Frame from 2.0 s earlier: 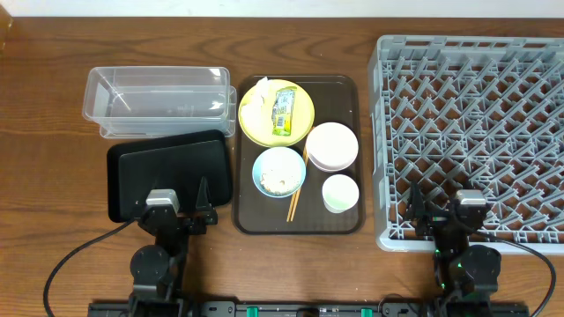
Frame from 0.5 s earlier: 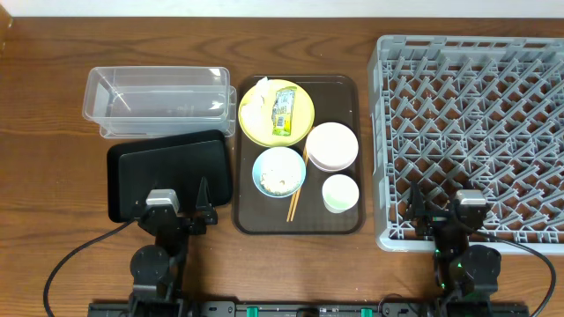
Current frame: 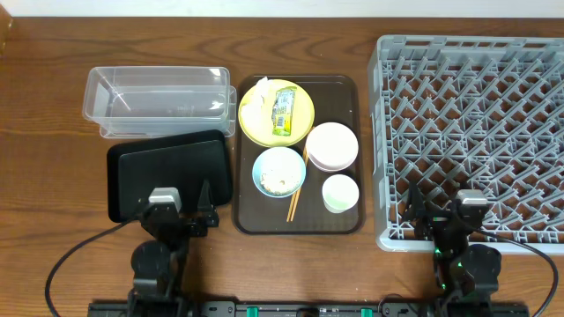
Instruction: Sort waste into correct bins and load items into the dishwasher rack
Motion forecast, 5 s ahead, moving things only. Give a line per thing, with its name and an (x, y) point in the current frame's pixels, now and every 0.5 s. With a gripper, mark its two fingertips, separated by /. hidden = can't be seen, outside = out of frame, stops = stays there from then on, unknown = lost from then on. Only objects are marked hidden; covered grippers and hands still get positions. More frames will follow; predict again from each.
yellow-green snack wrapper: (283, 111) (283, 111) (283, 111) (283, 111) (283, 111) hidden hidden (243, 89) (191, 112) stops
robot's left gripper: (161, 175)/(209, 177) (166, 156)/(213, 158) (186, 146)/(231, 148) (215, 77)/(257, 84) (277, 84)/(311, 97) (282, 106)/(310, 117) (292, 114)/(294, 115) (231, 62)/(232, 61) (194, 78)/(214, 60) (256, 68)/(283, 72) (259, 83)/(284, 93)
robot's right gripper: (413, 181)/(458, 182) (418, 177)/(465, 179) (414, 169)/(461, 172) stops

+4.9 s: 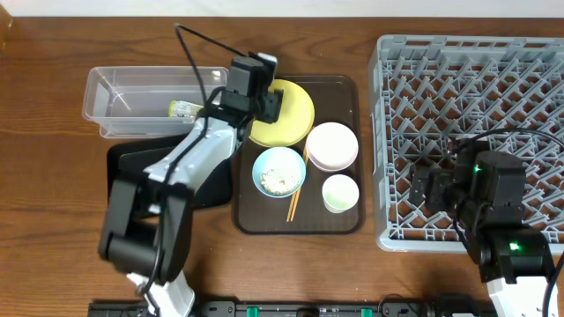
light blue bowl: (279, 172) (279, 172) (279, 172) (279, 172) (279, 172) (279, 172) (279, 172) (279, 172) (279, 172) (247, 164) (207, 158)
pile of rice: (279, 180) (279, 180) (279, 180) (279, 180) (279, 180) (279, 180) (279, 180) hidden hidden hidden (198, 166)
robot's left gripper: (260, 77)/(285, 87) (260, 99)/(279, 107) (267, 108)/(267, 109) (233, 66)/(234, 66) (181, 86)/(197, 68) (230, 103)/(267, 92) (295, 148)/(325, 156) (308, 171)/(320, 176) (310, 175)/(311, 176) (270, 146)/(271, 146) (217, 136)/(218, 136)

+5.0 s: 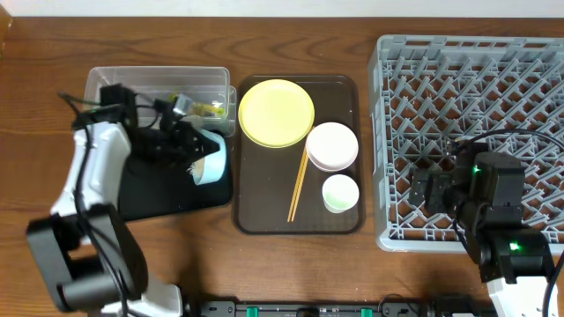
light blue bowl: (207, 158) (194, 157) (185, 156) (184, 155) (186, 158) (221, 158) (257, 167) (266, 174) stops
pile of rice: (198, 166) (189, 178) (185, 185) (185, 184) (185, 183) (185, 183) (184, 179) (183, 178) (183, 178) (184, 180) (185, 183)
white cup: (340, 194) (340, 194) (340, 194) (340, 194) (340, 194) (340, 194) (340, 194) (340, 194) (340, 194) (335, 170) (326, 132)
robot's left gripper: (217, 136)/(218, 136) (188, 135)/(188, 135) (172, 128)/(171, 127) (174, 132)/(174, 132) (173, 130)/(173, 130) (232, 138)/(232, 138) (293, 163)/(294, 163) (286, 167)/(306, 175) (315, 152)/(338, 164) (336, 191)/(339, 193) (316, 129)/(317, 129)
robot's right gripper: (412, 171)/(458, 174) (412, 171)/(458, 175) (412, 171)/(458, 175) (412, 171)/(458, 175) (412, 172)/(458, 175) (412, 172)/(458, 175) (412, 172)/(458, 175) (412, 172)/(458, 175) (412, 172)/(458, 175) (412, 172)/(458, 175) (392, 159)/(431, 151)

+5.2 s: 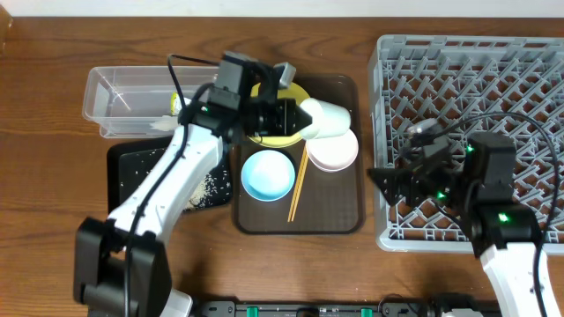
white cup: (323, 119) (337, 129) (343, 135) (346, 138) (354, 135) (367, 130) (438, 143) (468, 167) (460, 167) (455, 168) (455, 167)
robot's left gripper: (320, 111)/(320, 111) (335, 130)/(336, 130) (336, 134)/(336, 134) (343, 140)/(343, 140) (342, 139)/(344, 137) (283, 131)/(301, 127) (219, 117)/(244, 114) (215, 117)/(240, 114) (215, 118)/(241, 114) (198, 133)/(228, 128) (151, 152)/(186, 137)
robot's right gripper: (367, 172)/(398, 153) (350, 163)/(363, 131) (351, 160)/(358, 122) (348, 159)/(353, 126) (348, 155)/(353, 130) (365, 139)/(379, 128) (435, 151)/(462, 152) (463, 164)/(492, 170) (450, 161)/(475, 167) (437, 149)/(475, 159) (363, 107)/(394, 93)

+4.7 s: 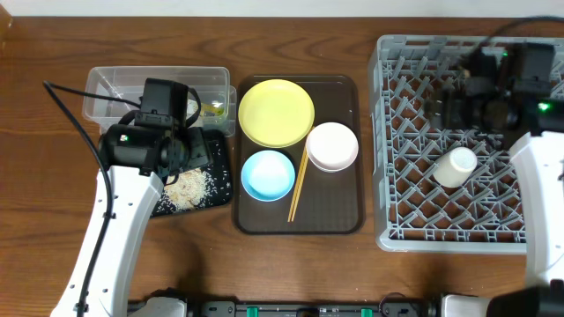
light blue bowl: (268, 175) (268, 175) (268, 175) (266, 174) (264, 174) (264, 173) (264, 173) (264, 173) (264, 173) (264, 173) (305, 139)
pale pink bowl: (331, 146) (331, 146) (331, 146) (362, 100) (393, 53) (408, 49) (420, 56) (422, 64) (412, 74) (402, 83) (400, 85)
robot's left gripper: (173, 145)/(205, 137) (146, 153)/(181, 137) stops
robot's right gripper: (420, 103)/(456, 102) (338, 122)/(365, 105) (340, 136)/(351, 131) (357, 131)/(357, 131) (425, 47)/(425, 47) (465, 41)/(465, 41) (445, 52)/(445, 52) (430, 78)/(430, 78) (384, 87)/(407, 84) (292, 141)/(313, 135) (285, 174)/(290, 173)

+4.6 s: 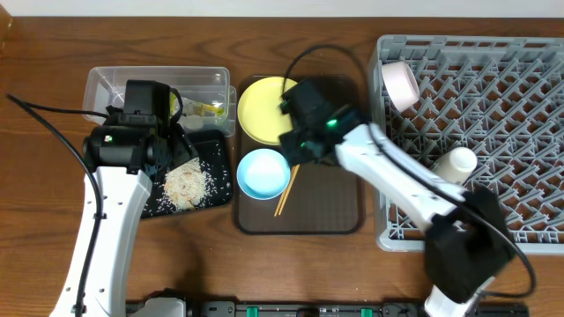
light blue bowl: (264, 173) (316, 130) (368, 87) (428, 59) (486, 62) (485, 66) (482, 69) (471, 74) (460, 80) (454, 84) (454, 84)
wooden chopstick: (297, 170) (308, 172) (318, 174) (325, 175) stops
robot's right gripper: (283, 155)/(302, 149) (287, 173)/(287, 173) (343, 108)/(343, 108) (493, 38)/(493, 38) (503, 50)/(503, 50) (502, 58)/(502, 58) (495, 61)/(497, 60) (460, 80)/(467, 78) (429, 80)/(457, 78) (330, 131)/(352, 128) (317, 172)/(336, 172)

